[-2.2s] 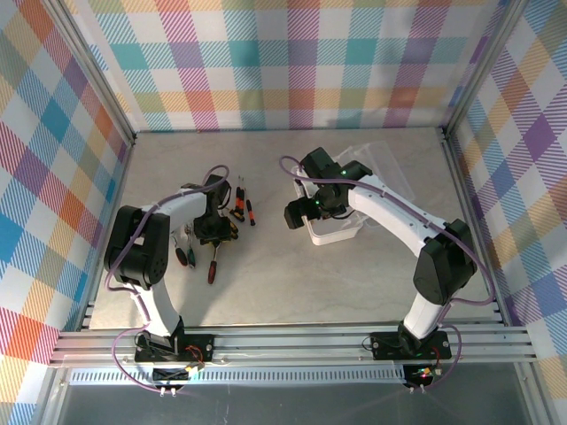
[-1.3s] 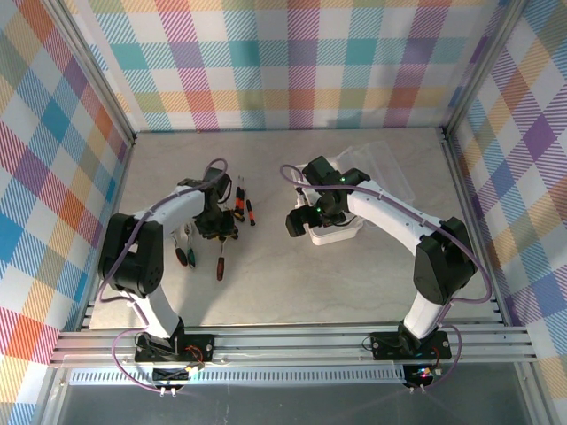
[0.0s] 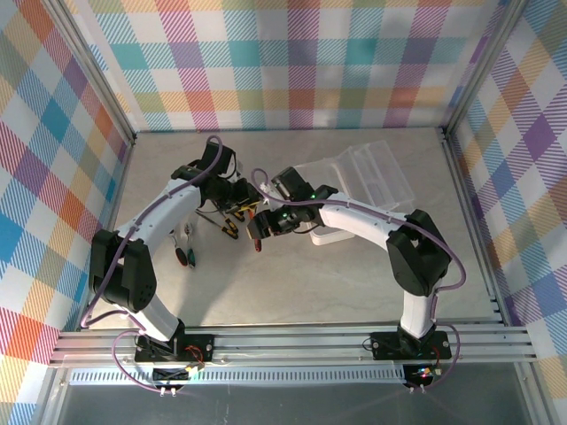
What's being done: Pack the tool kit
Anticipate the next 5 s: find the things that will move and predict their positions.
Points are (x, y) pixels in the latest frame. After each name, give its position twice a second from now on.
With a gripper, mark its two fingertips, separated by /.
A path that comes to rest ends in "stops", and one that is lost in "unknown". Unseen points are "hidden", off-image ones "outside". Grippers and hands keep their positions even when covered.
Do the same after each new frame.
red-handled ratchet: (254, 223) (254, 223) (266, 220) (338, 191) (343, 190) (347, 192) stops
robot's left gripper: (253, 204)/(257, 202) (252, 204)/(257, 201) (226, 195)/(254, 184) (199, 216)/(229, 206) (199, 218)/(229, 208) (203, 218)/(232, 208) (203, 218)/(233, 208) (202, 226)/(230, 216) (215, 230)/(226, 225) (217, 231)/(225, 227) (219, 230)/(221, 229)
robot's right gripper: (250, 236)/(261, 233) (255, 233)/(257, 232) (269, 227)/(271, 226) (338, 198)/(340, 198) (345, 195)/(346, 195) (350, 192)/(351, 192) (349, 191)/(350, 191) (318, 189)/(343, 179) (314, 207)/(339, 199) stops

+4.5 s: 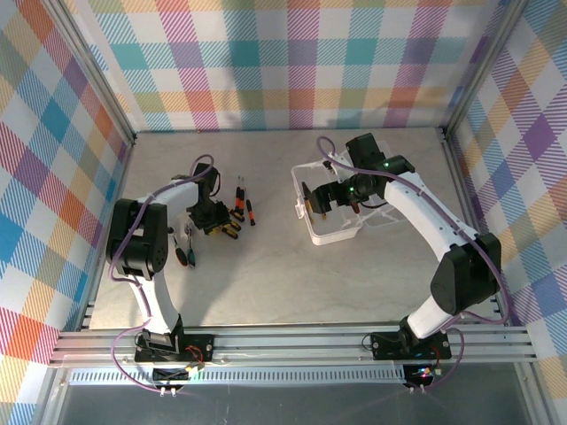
yellow-black pointed file: (217, 225) (214, 225) (218, 220) (252, 197) (265, 191) (268, 189) (273, 186) (341, 174) (366, 176) (373, 179) (377, 181)
robot's left gripper: (217, 230)/(225, 227) (219, 230)/(221, 229) (214, 226)/(215, 225) (251, 199)/(252, 199) (269, 198)/(270, 197) (273, 196)/(273, 196) (258, 196)/(277, 191) (208, 196)/(238, 185) (209, 208)/(239, 198) stops
robot's right gripper: (314, 206)/(339, 198) (314, 206)/(339, 198) (313, 206)/(338, 198) (278, 217)/(300, 208) (268, 214)/(282, 209) (272, 212)/(277, 211) (278, 211)/(281, 210) (352, 188)/(355, 187) (373, 193)/(376, 192) (376, 192)/(381, 191) (371, 192)/(387, 187)

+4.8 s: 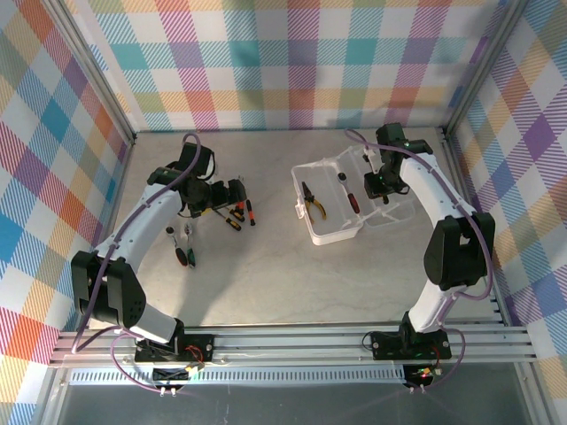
orange-black screwdriver: (249, 205) (249, 205) (249, 205) (249, 205) (250, 205) (253, 206) (259, 201) (283, 174) (298, 171) (301, 169) (342, 159)
robot's left gripper: (211, 208)/(240, 198) (216, 214)/(242, 206) (240, 210)/(258, 208) (244, 212)/(257, 211) (247, 209)/(257, 209) (252, 208)/(254, 208) (258, 207)/(259, 207) (289, 176)/(289, 175) (301, 174)/(302, 174) (304, 174)/(304, 174) (275, 177)/(299, 168)
robot's right gripper: (373, 193)/(383, 190) (363, 184)/(394, 175) (355, 192)/(385, 185) (353, 191)/(382, 184) (352, 192)/(382, 185) (352, 192)/(381, 185) (349, 192)/(378, 186) (310, 194)/(326, 191) (296, 188)/(309, 188) (302, 187)/(302, 187) (332, 177)/(332, 177)

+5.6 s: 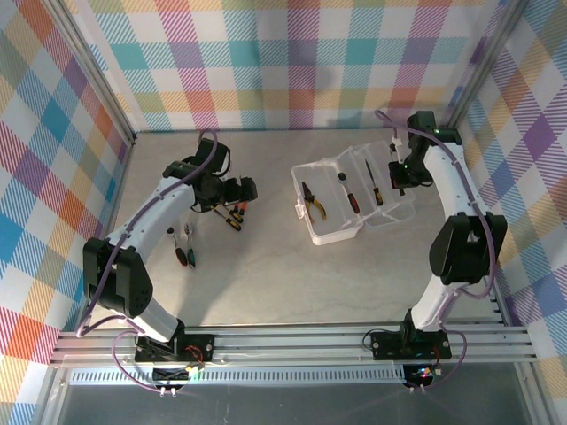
green-handled ratchet: (190, 245) (190, 245) (190, 245) (190, 245) (190, 245) (190, 245) (193, 244) (198, 242) (223, 225) (265, 210) (283, 205)
robot's left gripper: (220, 203)/(250, 196) (220, 204)/(250, 196) (220, 204)/(250, 197) (212, 209)/(242, 201) (179, 234)/(208, 223) (183, 237)/(202, 230) (191, 230)/(198, 228) (196, 228)/(197, 227) (216, 207)/(217, 206) (268, 186)/(270, 185) (277, 179)/(278, 178)
robot's right gripper: (399, 185)/(399, 185) (401, 188)/(402, 187) (393, 188)/(401, 185) (377, 176)/(409, 166) (342, 198)/(371, 188) (321, 204)/(348, 194) (320, 206)/(347, 196) (325, 209)/(353, 199) (316, 209)/(342, 202) (281, 208)/(302, 202) (269, 213)/(286, 210)

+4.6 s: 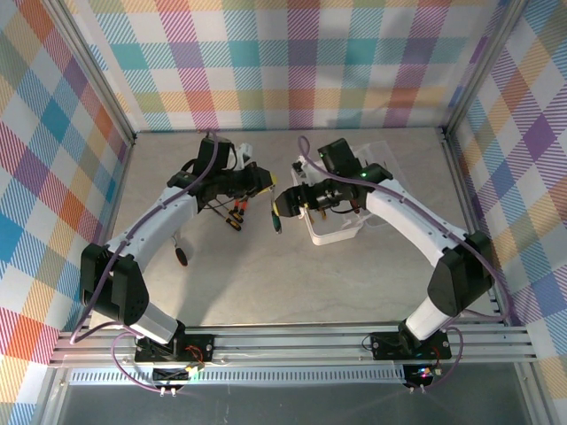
green-handled ratchet: (274, 207) (285, 204) (297, 201) (320, 195) (343, 193) (343, 192) (341, 193) stops
robot's left gripper: (272, 184)/(274, 183) (277, 178)/(278, 177) (277, 177)/(279, 175) (217, 180)/(245, 169) (210, 200)/(239, 188) (211, 201)/(240, 190) (212, 202)/(241, 191) (212, 201)/(241, 191) (212, 212)/(240, 202) (219, 228)/(233, 222) (219, 224)/(231, 220)
robot's right gripper: (276, 210)/(298, 205) (270, 212)/(283, 210) (273, 210)/(277, 209) (315, 202)/(319, 201) (344, 199)/(349, 198) (341, 199)/(346, 197) (341, 198)/(347, 196) (340, 197)/(348, 195) (327, 188)/(356, 179) (322, 199)/(350, 188) (326, 199)/(354, 188)

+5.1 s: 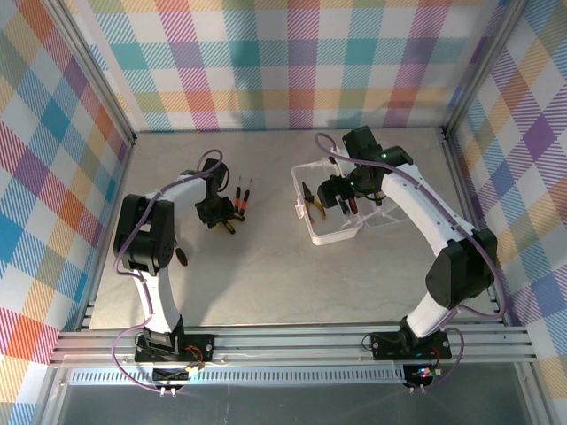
yellow-black file: (219, 215) (213, 213) (225, 197) (278, 182) (304, 181) (331, 175) (358, 168) (382, 169) (384, 175) (383, 178) (381, 180)
robot's left gripper: (219, 224)/(229, 221) (220, 225)/(222, 224) (220, 209)/(222, 208) (281, 195)/(281, 195) (299, 197)/(300, 196) (302, 195)/(303, 195) (282, 194)/(303, 191) (203, 200)/(233, 191) (195, 211)/(226, 203) stops
robot's right gripper: (326, 199)/(355, 189) (327, 202)/(356, 191) (322, 201)/(350, 192) (297, 184)/(318, 184) (294, 181)/(310, 183) (294, 180)/(299, 181) (322, 174)/(323, 174) (380, 171)/(381, 171) (384, 175)/(384, 175) (379, 175)/(379, 175) (372, 178)/(378, 176)

